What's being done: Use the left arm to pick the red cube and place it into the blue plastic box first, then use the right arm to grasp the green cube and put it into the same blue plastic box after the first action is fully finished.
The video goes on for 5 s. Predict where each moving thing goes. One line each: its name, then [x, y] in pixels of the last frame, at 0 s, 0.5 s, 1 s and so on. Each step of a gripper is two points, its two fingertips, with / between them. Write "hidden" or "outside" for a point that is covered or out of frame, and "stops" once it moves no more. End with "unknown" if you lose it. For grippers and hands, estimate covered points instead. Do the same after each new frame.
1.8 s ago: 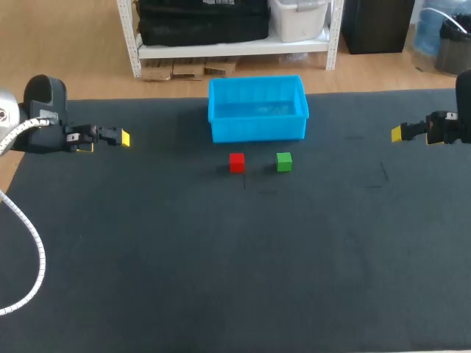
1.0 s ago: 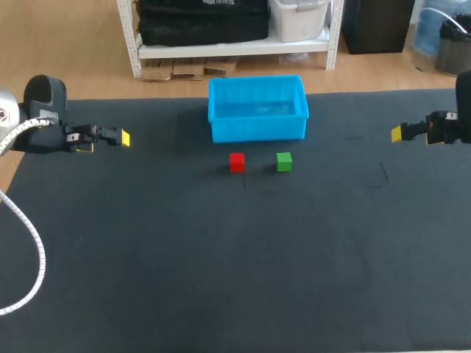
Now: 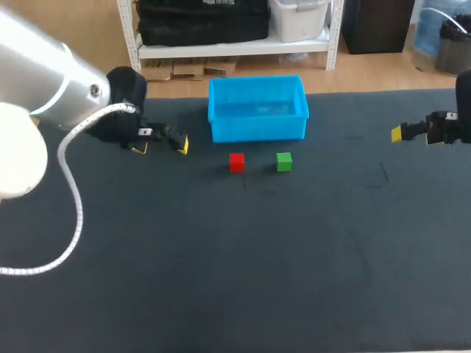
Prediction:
left gripper: [186, 149]/[145, 149] [207, 152]/[163, 153] [228, 155]/[182, 157] [239, 152]/[193, 153] [251, 156]/[207, 156] [257, 156]/[214, 158] [259, 155]/[218, 161] [256, 160]/[215, 165] [256, 164]/[215, 167] [246, 166]/[223, 168] [244, 157]/[227, 158]

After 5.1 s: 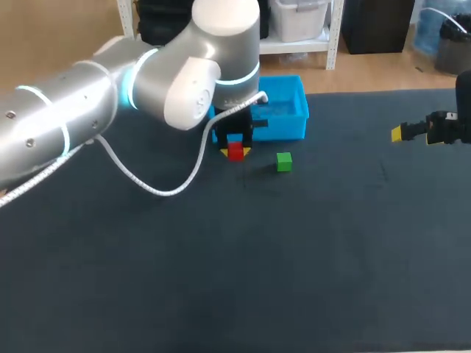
red cube: [235, 152] [224, 133] [223, 119] [231, 105] [233, 103] [234, 104] [235, 104] [235, 107] [235, 113] hidden hidden
left gripper: [244, 154]/[227, 156] [234, 136]/[216, 138] [233, 122]/[215, 123] [240, 108]/[223, 109] [243, 105]/[225, 107] [243, 106]/[226, 107] [244, 107]/[227, 108] [244, 109]/[227, 110] [245, 110]/[225, 111] [256, 96]/[217, 97] [239, 86]/[198, 88]

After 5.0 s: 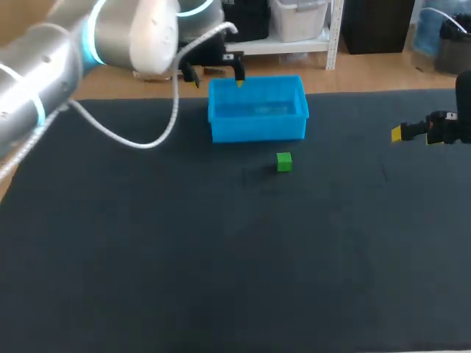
left gripper: [239, 86]/[198, 88] [207, 93]/[163, 93] [174, 128]/[133, 127] [156, 152]/[120, 148] [151, 161]/[117, 155] stops
right gripper: [392, 135]/[428, 140] [392, 135]/[428, 140] [392, 135]/[428, 140] [392, 135]/[428, 140] [392, 136]/[428, 140] [368, 129]/[406, 132] [340, 126]/[381, 129] [320, 129]/[361, 132] [300, 133]/[342, 135] [280, 140]/[323, 140] [270, 146]/[312, 147]

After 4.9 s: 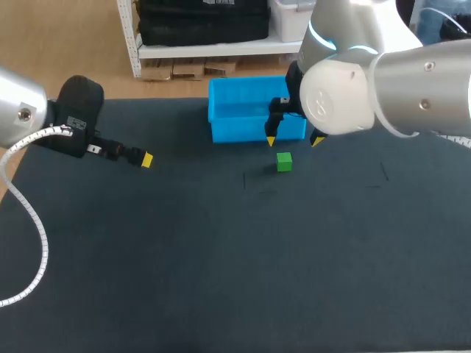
green cube: [284, 162] [284, 162] [284, 162] [284, 162] [284, 162] [286, 161] [287, 148] [286, 126] [283, 104] [284, 95] [288, 90]
right gripper: [271, 145]/[313, 146] [269, 153]/[310, 151] [267, 161]/[307, 157] [266, 165]/[305, 161] [267, 166]/[301, 161] [274, 167]/[297, 162] [277, 153]/[296, 149] [276, 131]/[295, 127] [274, 110]/[292, 105] [275, 101]/[293, 96] [279, 96]/[297, 91]

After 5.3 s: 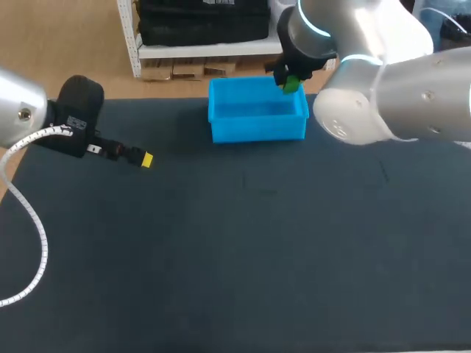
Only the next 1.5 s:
right gripper: [283, 89]/[300, 85] [278, 86]/[296, 82] [277, 91]/[294, 86] [277, 97]/[294, 93]

